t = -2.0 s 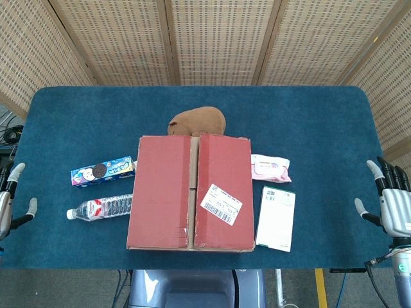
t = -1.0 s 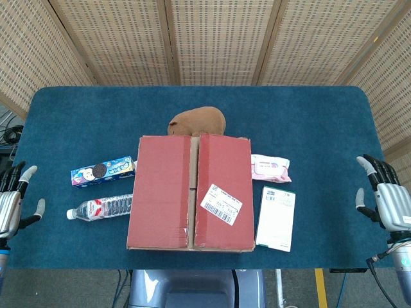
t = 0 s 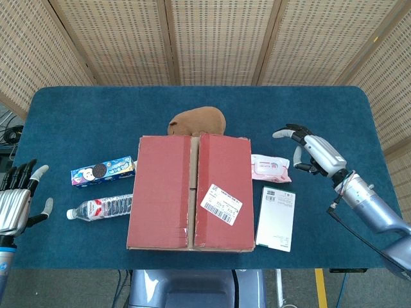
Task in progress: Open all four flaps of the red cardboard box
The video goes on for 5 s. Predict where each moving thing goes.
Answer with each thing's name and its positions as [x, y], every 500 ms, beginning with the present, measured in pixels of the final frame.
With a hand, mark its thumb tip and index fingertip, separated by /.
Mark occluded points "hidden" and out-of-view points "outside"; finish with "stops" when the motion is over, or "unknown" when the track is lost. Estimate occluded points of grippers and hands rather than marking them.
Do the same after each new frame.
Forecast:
red cardboard box: [192, 194] [192, 194] [192, 194] [192, 194] [192, 194] [192, 194] [193, 194] [198, 194] [205, 194] stops
left robot hand: [51, 198]/[48, 166] [47, 200]/[43, 168] [44, 201]/[39, 169] [41, 202]/[36, 170] [39, 203]/[34, 171] [39, 203]/[33, 171] [37, 202]/[32, 170] [38, 202]/[33, 170] [39, 201]/[34, 169] [42, 199]/[38, 167] [57, 191]/[61, 158]
right robot hand: [299, 147]/[273, 135] [275, 140]/[251, 132] [262, 137]/[239, 131] [253, 138]/[232, 133] [249, 139]/[229, 134] [250, 138]/[230, 134] [258, 134]/[237, 128] [271, 127]/[247, 120] [286, 120]/[259, 114] [303, 116]/[276, 107] [317, 128]/[294, 110]

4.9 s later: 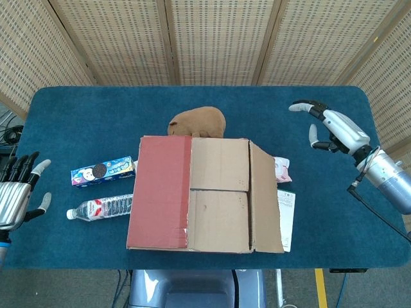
red cardboard box: [205, 195] [205, 195] [205, 195] [205, 195] [205, 195] [205, 195] [205, 195] [203, 194] [195, 194] [181, 192] [188, 195]
left robot hand: [49, 193]/[50, 161] [88, 181]/[103, 148] [134, 180]/[162, 161] [167, 191]/[195, 180] [185, 199]/[210, 194] [179, 199]/[201, 196] [165, 191]/[192, 184] [135, 179]/[165, 168] [109, 175]/[139, 162] [83, 174]/[113, 158] [78, 176]/[100, 153]
right robot hand: [313, 124]/[289, 108] [332, 141]/[313, 116] [341, 158]/[326, 131] [346, 162]/[331, 134] [351, 164]/[337, 136] [352, 165]/[338, 136] [348, 165]/[334, 137] [341, 165]/[326, 138] [336, 165]/[321, 138] [332, 165]/[316, 139] [330, 168]/[317, 141]

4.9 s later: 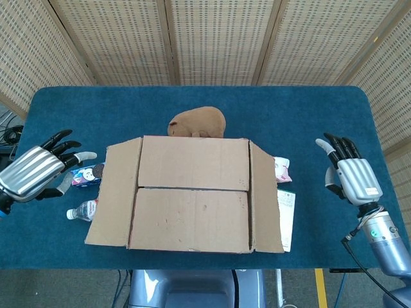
red cardboard box: [188, 195] [189, 195] [189, 195] [189, 195] [189, 195] [189, 195] [189, 195] [190, 187] [191, 176] [191, 184] [191, 184]
left robot hand: [72, 173]/[96, 155] [101, 187]/[114, 146] [129, 188]/[143, 146] [150, 189]/[165, 147] [158, 190]/[173, 148] [158, 186]/[173, 140] [155, 159]/[167, 110] [158, 129]/[165, 80] [159, 116]/[163, 67] [159, 127]/[165, 87] [150, 151]/[160, 138]
right robot hand: [330, 167]/[316, 141] [329, 169]/[319, 141] [328, 173]/[319, 144] [328, 177]/[320, 148] [329, 180]/[322, 151] [333, 180]/[326, 150] [334, 181]/[327, 151] [335, 182]/[329, 151] [336, 182]/[331, 151] stops

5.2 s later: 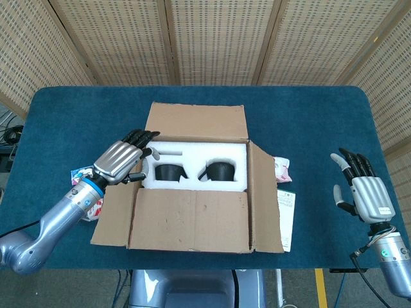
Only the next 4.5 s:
red cardboard box: [191, 184] [191, 184] [191, 184] [191, 184] [191, 184] [191, 184] [191, 186] [191, 195] [191, 204] [191, 202]
left robot hand: [146, 160]/[158, 158] [147, 181]/[160, 182] [152, 187]/[162, 189] [153, 187]/[166, 189] [153, 192]/[169, 194] [148, 201]/[169, 208] [139, 221]/[161, 237] [137, 243]/[157, 262] [132, 230]/[151, 240] [120, 205]/[139, 203]
right robot hand: [336, 185]/[331, 155] [339, 186]/[333, 156] [342, 186]/[337, 155] [342, 185]/[338, 155] [339, 186]/[335, 156] [338, 185]/[333, 155] [337, 184]/[332, 154] [338, 185]/[333, 155] [344, 185]/[340, 155] [349, 185]/[346, 155]

